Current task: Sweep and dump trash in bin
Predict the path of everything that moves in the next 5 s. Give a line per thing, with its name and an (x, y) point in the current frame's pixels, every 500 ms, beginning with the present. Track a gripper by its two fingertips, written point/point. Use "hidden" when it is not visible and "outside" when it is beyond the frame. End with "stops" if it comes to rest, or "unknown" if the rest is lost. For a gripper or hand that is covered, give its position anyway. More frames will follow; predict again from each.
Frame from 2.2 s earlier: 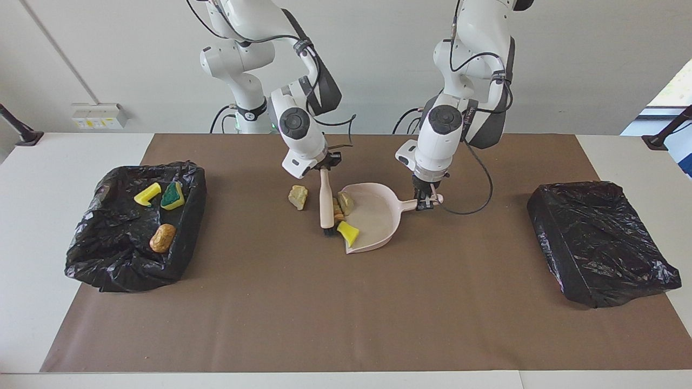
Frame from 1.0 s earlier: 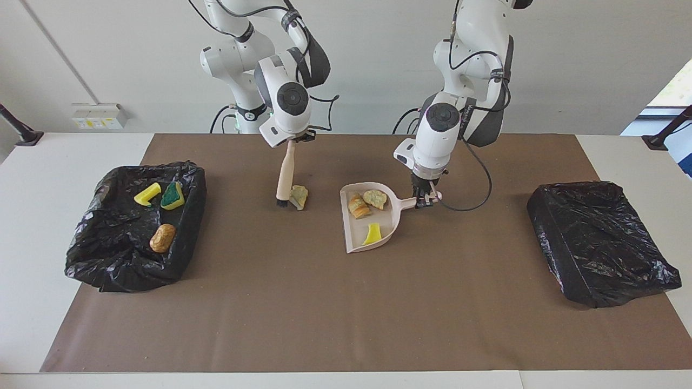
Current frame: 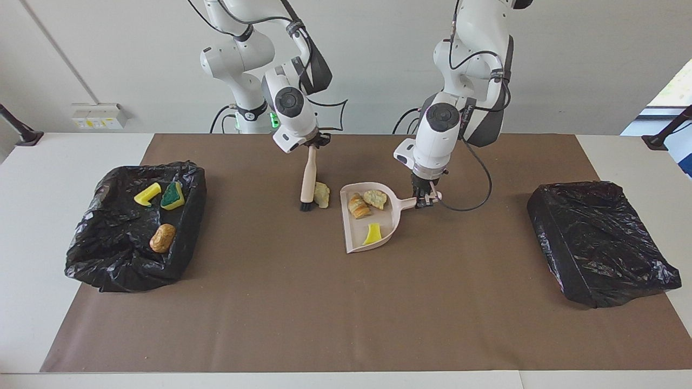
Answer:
wooden-handled brush: (309, 177) (345, 175) (355, 175) (339, 163) (336, 155) (341, 156) stops
pink dustpan: (373, 215) (373, 215) (373, 215) (379, 219) (401, 224) (460, 217) (546, 199) (612, 198) (642, 210) (650, 209) (648, 204)
yellow sponge piece: (372, 233) (372, 233) (369, 236) (375, 240) (399, 246) (462, 240) (558, 221) (629, 221) (660, 234) (663, 235) (647, 239)
tan bread chunk: (321, 194) (357, 192) (369, 199) (372, 202) (393, 207) (448, 201) (527, 184) (586, 186) (612, 198) (595, 210) (588, 214)
golden pastry piece: (359, 205) (363, 209) (360, 216) (366, 219) (388, 225) (446, 218) (533, 201) (597, 202) (624, 217) (591, 226) (579, 229)
pale bread piece: (375, 199) (381, 204) (384, 213) (390, 216) (413, 221) (473, 213) (560, 193) (622, 186) (645, 193) (622, 202) (614, 209)
robot's left gripper: (417, 199)/(419, 208) (417, 200)/(420, 208) (417, 200)/(420, 208) (418, 200)/(420, 208) (442, 206)/(446, 215) (510, 199)/(515, 208) (602, 171)/(610, 179) (669, 153)/(680, 160) outside outside outside
robot's right gripper: (311, 146)/(317, 147) (347, 146)/(354, 145) (352, 144)/(359, 142) (335, 132)/(342, 131) (330, 127)/(337, 128) (341, 131)/(348, 131) (339, 135)/(346, 135) (343, 137)/(349, 137) (339, 136)/(353, 137) (335, 135)/(361, 134) (303, 134)/(333, 134)

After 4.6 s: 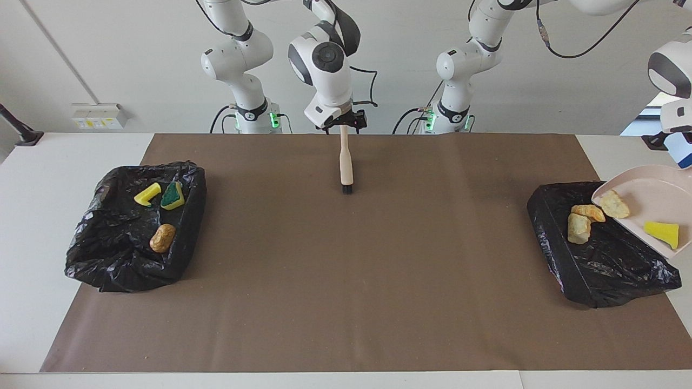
pink dustpan: (652, 207) (647, 203) (641, 198) (572, 229) (489, 261) (422, 273) (393, 278) (366, 275) (355, 272) stops
yellow sponge piece: (663, 233) (641, 241) (620, 249) hidden (620, 249) stops
pale bread piece: (613, 204) (614, 211) (615, 218) hidden (615, 218) stops
robot's left gripper: outside outside outside (593, 177)/(607, 183) (493, 203)/(506, 207) (418, 219)/(429, 220) (381, 227)/(392, 227) (360, 227)/(370, 227) (349, 224)/(359, 224) (343, 226)/(370, 225) (389, 226)/(421, 226)
robot's right gripper: (330, 133)/(357, 132) (292, 137)/(323, 137) (230, 148)/(264, 149) (178, 140)/(215, 143) (152, 114)/(190, 118) (147, 115)/(185, 118) (146, 116)/(183, 120) (149, 116)/(187, 120) stops

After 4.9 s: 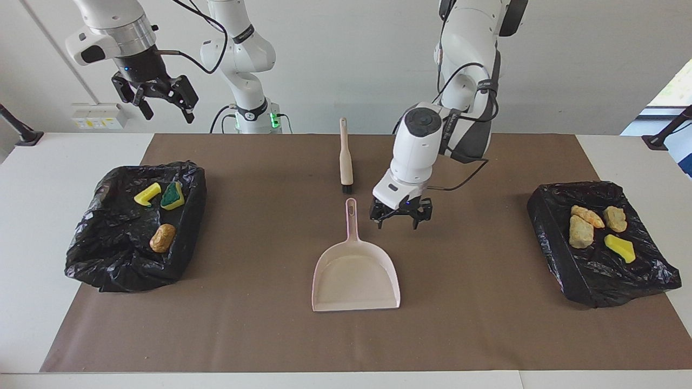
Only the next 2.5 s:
robot's left gripper: (380, 227)/(412, 227) (454, 203)/(491, 203) (517, 154)/(559, 155) (535, 139)/(577, 140) (540, 138)/(582, 141) (543, 138)/(584, 140)

